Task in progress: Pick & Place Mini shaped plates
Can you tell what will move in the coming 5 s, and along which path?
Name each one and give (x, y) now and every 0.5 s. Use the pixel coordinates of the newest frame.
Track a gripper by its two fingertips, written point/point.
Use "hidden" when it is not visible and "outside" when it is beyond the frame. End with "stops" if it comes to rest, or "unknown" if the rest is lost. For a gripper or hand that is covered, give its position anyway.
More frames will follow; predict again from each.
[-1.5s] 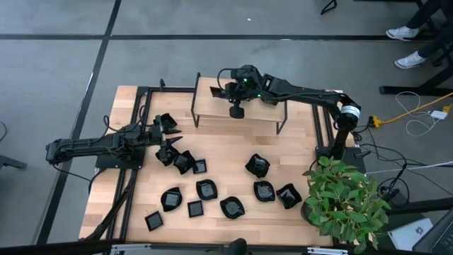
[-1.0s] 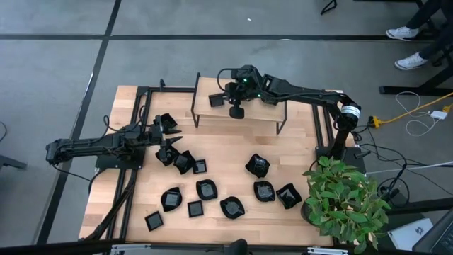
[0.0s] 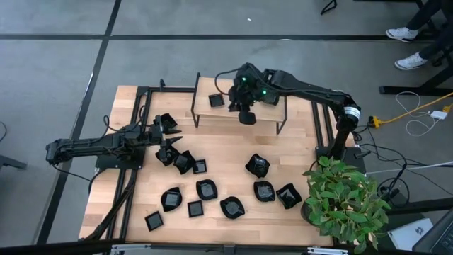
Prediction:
robot's right gripper: (229, 109)/(229, 106) (234, 126)/(232, 116) (248, 147)/(245, 139) (245, 149)/(242, 143) (240, 147)/(237, 141) (241, 148)/(239, 142) (249, 155)/(249, 149) (253, 164)/(253, 158) (256, 178)/(255, 171) stops

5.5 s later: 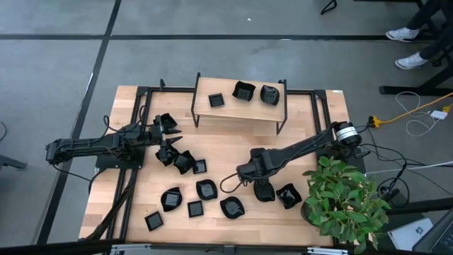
black wavy square dish: (258, 166) (258, 166) (258, 166) (258, 166) (258, 166) (258, 166) (257, 163) (254, 159) stops
robot's right gripper: (256, 178)/(255, 171) (256, 175)/(255, 168) (255, 171)/(255, 171) (255, 172)/(255, 170) (256, 175)/(255, 168) (254, 174)/(253, 169) (254, 171)/(253, 169) (254, 169)/(254, 169) (251, 166)/(251, 166) (250, 166)/(250, 165) (254, 170)/(252, 162)

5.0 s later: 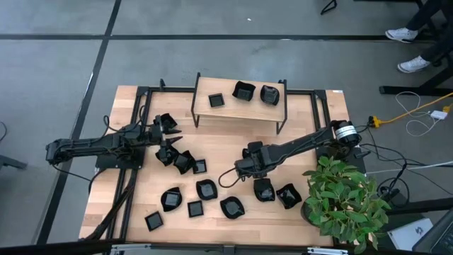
robot's right gripper: (254, 170)/(252, 162) (253, 167)/(251, 160) (252, 167)/(251, 161) (252, 167)/(251, 161) (253, 167)/(252, 161) (252, 168)/(251, 162) (251, 167)/(250, 161) (251, 165)/(250, 161) (252, 163)/(252, 163) (252, 164)/(252, 164) (250, 157)/(250, 157)

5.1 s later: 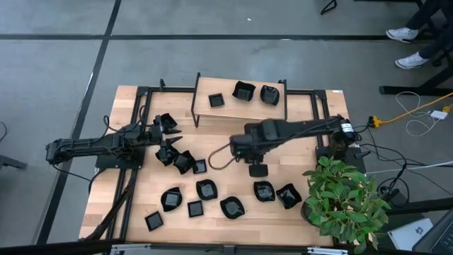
robot's right gripper: (249, 153)/(249, 153) (252, 113)/(252, 113) (266, 99)/(266, 99) (268, 100)/(268, 99) (266, 104)/(268, 97) (260, 114)/(261, 106) (240, 132)/(241, 124) (228, 156)/(227, 147) (236, 171)/(234, 162) (252, 180)/(248, 172) (253, 188)/(248, 179)

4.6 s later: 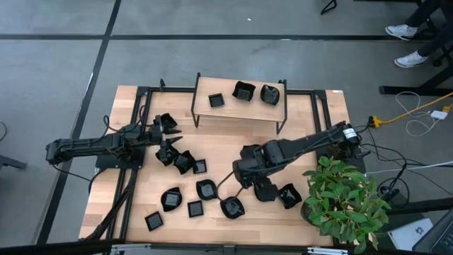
black leaf-shaped plate: (264, 191) (264, 191) (264, 191) (264, 191) hidden hidden hidden hidden hidden (258, 190) (252, 186)
robot's right gripper: (253, 182)/(249, 173) (251, 190)/(247, 181) (255, 190)/(252, 181) (260, 198)/(256, 190) (260, 203)/(257, 195) (260, 202)/(259, 193) (258, 206)/(258, 197) (258, 205)/(258, 198) (258, 202)/(258, 201) (259, 200)/(259, 200) (254, 196)/(254, 196)

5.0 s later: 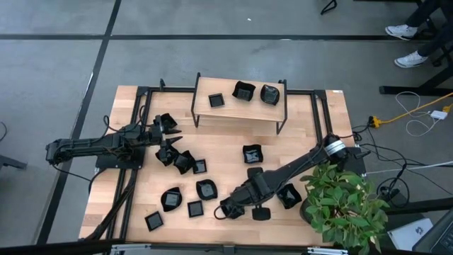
black leaf-shaped plate: (252, 186) (248, 160) (243, 137) (248, 107) (260, 93) (268, 93) (270, 95) (270, 95) hidden hidden (270, 95)
robot's right gripper: (254, 196)/(254, 196) (249, 171)/(249, 171) (245, 148)/(245, 148) (248, 118)/(248, 118) (255, 100)/(256, 100) (265, 99)/(265, 99) (271, 100)/(271, 100) (266, 102)/(268, 100) (264, 108)/(267, 100) (256, 124)/(258, 116) (252, 139)/(253, 131)

